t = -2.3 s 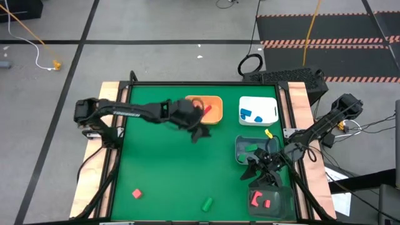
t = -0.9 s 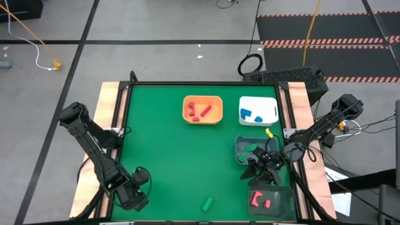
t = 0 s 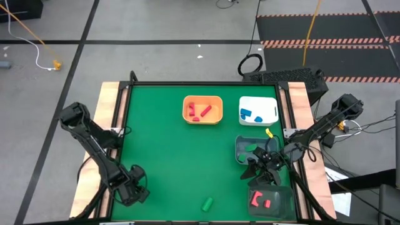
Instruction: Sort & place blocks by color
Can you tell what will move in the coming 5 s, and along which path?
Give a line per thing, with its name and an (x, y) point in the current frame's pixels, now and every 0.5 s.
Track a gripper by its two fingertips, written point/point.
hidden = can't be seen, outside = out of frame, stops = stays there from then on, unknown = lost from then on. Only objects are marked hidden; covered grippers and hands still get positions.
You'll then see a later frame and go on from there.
red cube block: hidden hidden hidden hidden (187, 170) (206, 143) (210, 132) (214, 134) (219, 137) (219, 139) (223, 138)
robot's left gripper: (133, 190)/(141, 195) (134, 193)/(142, 198) (132, 195)/(138, 199) (147, 197)/(151, 200) (191, 174)/(193, 176) (209, 145)/(209, 145) (215, 134)/(215, 135) (220, 137)/(220, 137) (222, 141)/(222, 141) stops
robot's right gripper: (248, 184)/(241, 179) (247, 185)/(241, 179) (247, 185)/(241, 179) (240, 174)/(236, 168) (237, 159)/(235, 154) (232, 149)/(234, 135) (227, 142)/(228, 128) (222, 142)/(222, 128) (219, 145)/(218, 131) (218, 142)/(217, 133) (219, 142)/(218, 137)

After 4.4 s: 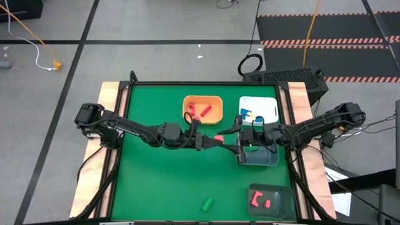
red cube block: (219, 139) (222, 139) (233, 149) (255, 177) (269, 200) (269, 204) hidden hidden hidden hidden hidden
robot's left gripper: (222, 143)/(222, 143) (222, 143)/(222, 143) (221, 146)/(222, 147) (211, 157)/(215, 159) (203, 168)/(207, 173) (199, 178)/(203, 184) (199, 188)/(202, 194) (201, 201)/(206, 208) (204, 199)/(209, 209) (206, 200)/(205, 212) (209, 200)/(207, 212)
robot's right gripper: (218, 143)/(217, 132) (218, 142)/(217, 136) (231, 142)/(231, 138) (257, 179)/(257, 177) (274, 203)/(276, 201) (275, 210)/(279, 206) (278, 221)/(279, 216) outside/(281, 222) outside/(281, 221) outside/(280, 219) (276, 222)/(274, 216)

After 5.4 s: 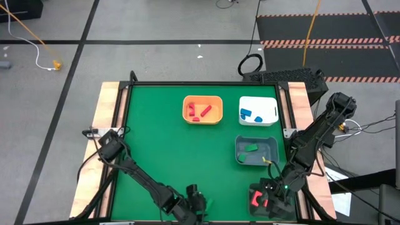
green cylinder block: (208, 204) (208, 192) (209, 181) (214, 179) hidden hidden hidden (214, 169) (218, 167) (221, 166) (218, 160)
robot's left gripper: (207, 204)/(208, 216) (202, 188)/(206, 198) (205, 182)/(210, 191) (208, 179)/(215, 185) (212, 183)/(220, 187) (213, 178)/(221, 181) (209, 171)/(217, 175) (208, 168)/(212, 172) (216, 165)/(220, 169) (224, 166)/(226, 170) (220, 158)/(222, 164)
robot's right gripper: (270, 219)/(268, 212) (269, 218)/(266, 211) (269, 218)/(266, 211) (269, 217)/(266, 211) (269, 217)/(266, 211) (269, 217)/(266, 211) (269, 217)/(266, 211) (269, 217)/(266, 211) (266, 216)/(263, 209) (241, 192)/(239, 183) (228, 169)/(228, 166)

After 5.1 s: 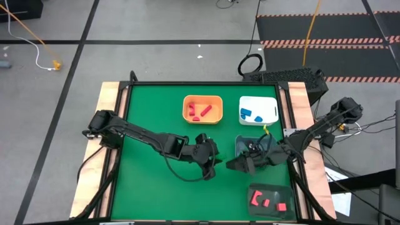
green cylinder block: (217, 158) (219, 153) (217, 156) (220, 154) (220, 153) (226, 152) (237, 150) (250, 147) (253, 152) (254, 157) (254, 157)
robot's left gripper: (220, 155)/(222, 161) (219, 149)/(220, 155) (218, 152)/(220, 158) (223, 149)/(225, 155) (223, 149)/(225, 155) (224, 147)/(228, 156) (225, 140)/(231, 153) (220, 118)/(226, 128) (201, 90)/(207, 99) (157, 72)/(163, 83) (131, 72)/(139, 81)
robot's right gripper: (227, 167)/(227, 164) (223, 163)/(224, 161) (221, 154)/(223, 154) (220, 153)/(222, 153) (221, 153)/(222, 153) (221, 154)/(222, 154) (233, 148)/(234, 148) (252, 151)/(254, 149) (256, 152)/(258, 147) (249, 142)/(252, 138) (237, 125)/(237, 121)

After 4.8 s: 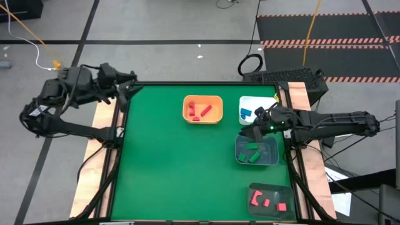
robot's left gripper: (140, 75)/(145, 86) (118, 71)/(127, 80) (113, 72)/(122, 80) (113, 71)/(124, 77) (123, 79)/(133, 82) (135, 86)/(143, 87) (147, 88)/(154, 90) (152, 93)/(157, 96) (154, 99)/(159, 103) stops
robot's right gripper: (240, 134)/(242, 131) (238, 119)/(237, 113) (238, 113)/(240, 107) (250, 103)/(248, 99) (250, 105)/(248, 102) (249, 108)/(246, 105) (248, 111)/(245, 108) (247, 114)/(245, 110) (245, 118)/(244, 112) stops

